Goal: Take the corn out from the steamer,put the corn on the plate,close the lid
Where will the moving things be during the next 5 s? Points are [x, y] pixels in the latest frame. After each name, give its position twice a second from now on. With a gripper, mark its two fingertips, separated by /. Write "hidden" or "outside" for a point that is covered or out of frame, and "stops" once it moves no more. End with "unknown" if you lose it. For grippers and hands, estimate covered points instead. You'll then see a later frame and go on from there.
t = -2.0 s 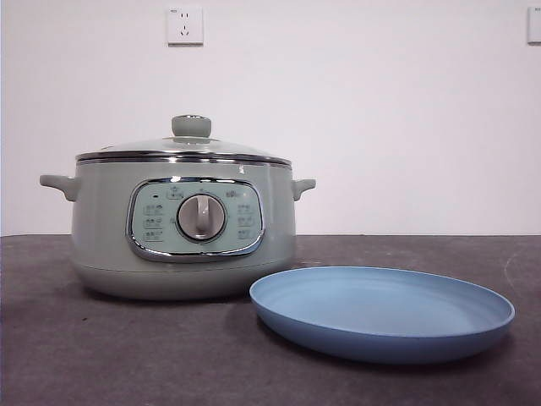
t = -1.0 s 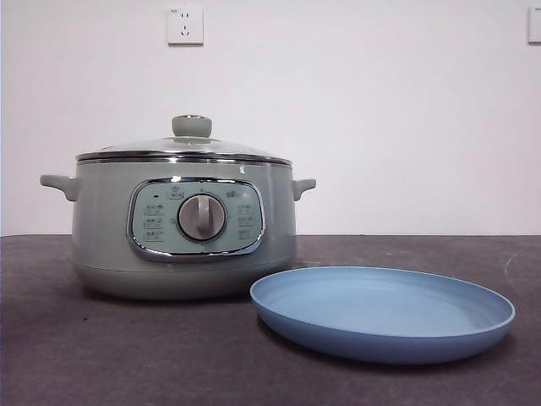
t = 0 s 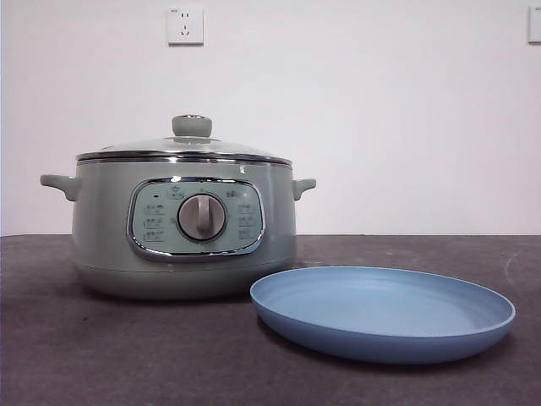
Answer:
glass lid with knob: [184, 145] [184, 145] [184, 145] [184, 145] [184, 145] [184, 145] [185, 145] [188, 113] [158, 28] hidden hidden
left gripper: outside [106, 48]/[153, 5] [139, 84]/[188, 58] [168, 122]/[216, 111] [174, 135]/[216, 131] [184, 137]/[214, 135] [187, 136]/[215, 134] [188, 93]/[217, 90] [161, 3]/[189, 0] outside outside
right gripper: outside outside outside outside outside outside outside outside [461, 0]/[504, 27] [355, 1]/[410, 41] [230, 36]/[295, 91]

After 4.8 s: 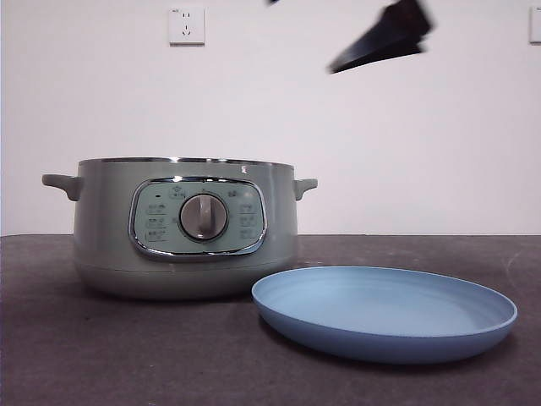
yellow corn cob: hidden hidden hidden hidden [207, 58] hidden [391, 184] [396, 251] [401, 301] stops
right gripper: [269, 3]/[330, 70] [166, 94]/[237, 126] [159, 193]/[235, 207] [156, 228]/[227, 233] [177, 63]/[221, 56] outside [343, 193]/[396, 179] [349, 254]/[399, 244] [346, 270]/[409, 275] [377, 133]/[470, 175] outside

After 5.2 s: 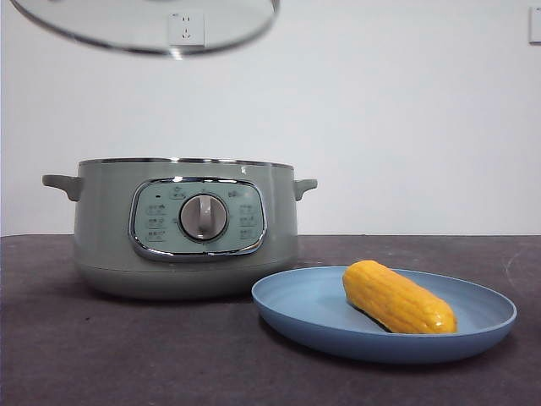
glass lid with knob: [144, 10] [185, 82] [196, 122] [188, 133] [187, 142] [188, 143] stops
left gripper: outside [186, 63]/[217, 60] [197, 105]/[226, 102] [190, 117]/[220, 116] [188, 134]/[217, 133] [189, 135]/[218, 134] [191, 137]/[219, 135] [191, 138]/[220, 137] [182, 139]/[221, 139] [160, 115]/[207, 108] [88, 37]/[141, 8]

